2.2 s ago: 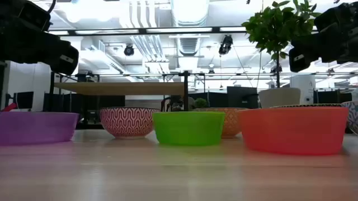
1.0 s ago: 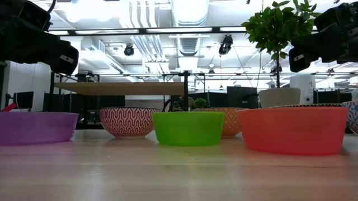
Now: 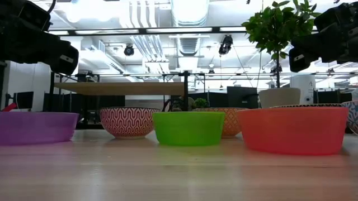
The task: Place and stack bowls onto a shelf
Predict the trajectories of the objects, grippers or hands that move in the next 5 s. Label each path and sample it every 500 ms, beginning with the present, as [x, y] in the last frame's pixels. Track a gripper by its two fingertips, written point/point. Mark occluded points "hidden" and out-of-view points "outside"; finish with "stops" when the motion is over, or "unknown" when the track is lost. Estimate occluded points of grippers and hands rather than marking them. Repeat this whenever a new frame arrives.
red and white patterned bowl: [130, 122] [130, 122] [130, 122] [130, 122] [130, 122] [130, 122] [130, 122] [130, 122] [130, 122] [128, 122] [129, 107]
robot's left gripper: [68, 46]/[60, 42] outside outside outside [149, 7]/[148, 0] [129, 48]/[128, 45] [125, 71]/[123, 67] [124, 102]/[120, 102] [123, 114]/[119, 116] [125, 115]/[124, 115] [122, 103]/[122, 103]
robot's right gripper: [289, 54]/[289, 54] [289, 53]/[289, 53] [289, 51]/[289, 51] [288, 25]/[288, 25] outside outside outside outside stops

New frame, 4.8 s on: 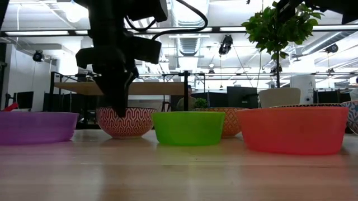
red and white patterned bowl: [126, 122] [132, 83] [132, 42] [120, 45] [104, 60] [95, 71] [95, 74] [96, 76] stops
robot's left gripper: [123, 115]/[123, 115] [128, 63]/[128, 63] [126, 23]/[126, 23] [127, 35]/[127, 35] [111, 53]/[111, 53] [97, 68]/[97, 68] [102, 70]/[102, 70] [106, 71]/[107, 71] [105, 59]/[107, 59] outside [122, 9]/[121, 3]
robot's right gripper: outside outside outside [259, 10]/[259, 10] [244, 17]/[244, 17] [237, 25]/[237, 25] [237, 25]/[237, 25] [237, 25]/[237, 25] [237, 25]/[237, 25] [235, 26]/[235, 26] outside

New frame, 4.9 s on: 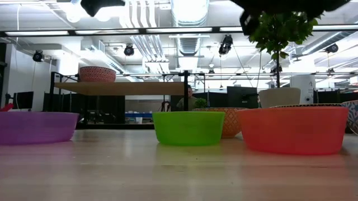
green plastic bowl: [189, 128] [189, 128] [189, 128] [189, 128] [189, 128] [189, 128] [184, 125] [159, 107] [139, 55] [150, 56] [152, 67]
robot's left gripper: [123, 4]/outside [111, 17]/[111, 12] [106, 24]/[105, 19] [106, 22]/[105, 17] [106, 22]/[105, 17] [106, 22]/[105, 17] [106, 22]/[105, 17] [107, 18]/[106, 13] [101, 8]/[100, 2] stops
robot's right gripper: outside [199, 12]/[199, 12] [179, 34]/[179, 34] [173, 53]/[173, 53] [170, 75]/[170, 77] [168, 109]/[168, 108] [167, 121]/[166, 120] [158, 103]/[158, 103] [143, 41]/[143, 41] [164, 48]/[164, 48] [163, 61]/[163, 61]

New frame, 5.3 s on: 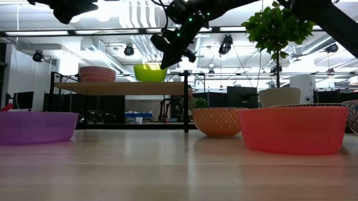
purple plastic bowl: [33, 128] [33, 128] [33, 128] [33, 128] [33, 128] [33, 128] [33, 128] [33, 128] [44, 117] [97, 61] [146, 21]
robot's left gripper: [99, 7]/[97, 1] [99, 8]/[97, 1] [99, 9]/[97, 3] [98, 9]/[97, 3] [99, 10]/[97, 3] [108, 32]/[107, 24] [82, 83]/[78, 78] [67, 114]/[59, 114] [64, 128]/[62, 128] [100, 80]/[100, 80] [143, 25]/[143, 25]
robot's right gripper: [162, 64]/[162, 64] [161, 64]/[165, 65] [151, 59]/[153, 59] [155, 69]/[155, 69] [162, 54]/[162, 54] [191, 21]/[191, 21] [219, 1]/[219, 1] [226, 12]/[226, 12] [229, 22]/[229, 23] [234, 30]/[234, 30] [241, 37]/[241, 37]

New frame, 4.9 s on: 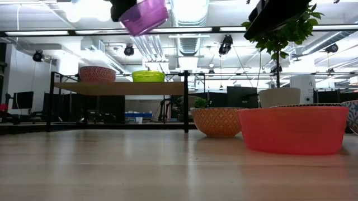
purple plastic bowl: [144, 17] [148, 40] [146, 57] [147, 60] [147, 61] [147, 65] [148, 71] stops
robot's left gripper: [141, 26]/[141, 26] [138, 45]/[138, 45] [139, 59]/[139, 59] [138, 61]/[138, 61] [140, 61]/[140, 61] [140, 61]/[140, 61] [140, 61]/[142, 61] [150, 58]/[151, 57] [149, 66]/[149, 66] [147, 68]/[147, 68] [145, 61]/[145, 61]

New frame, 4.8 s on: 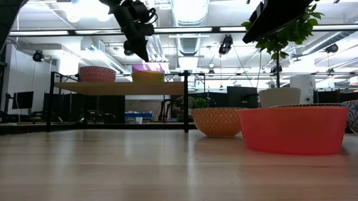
orange patterned bowl: [220, 122] [220, 122] [220, 122] [220, 122] [220, 122] [220, 122] [220, 122] [220, 122] [220, 122] [215, 118] [202, 108]
robot's left gripper: [147, 60]/[147, 60] [142, 70]/[142, 70] [143, 57]/[143, 57] [141, 28]/[141, 28] [167, 15]/[167, 15] [188, 46]/[188, 46] [186, 64]/[186, 64] [196, 73]/[194, 72] [208, 99]/[205, 102] [208, 115]/[207, 116] [198, 112]/[198, 112]
robot's right gripper: [240, 41]/[240, 41] [241, 42]/[241, 42] [238, 39]/[238, 39] [231, 39]/[231, 39] [245, 31]/[245, 31] outside outside outside outside stops

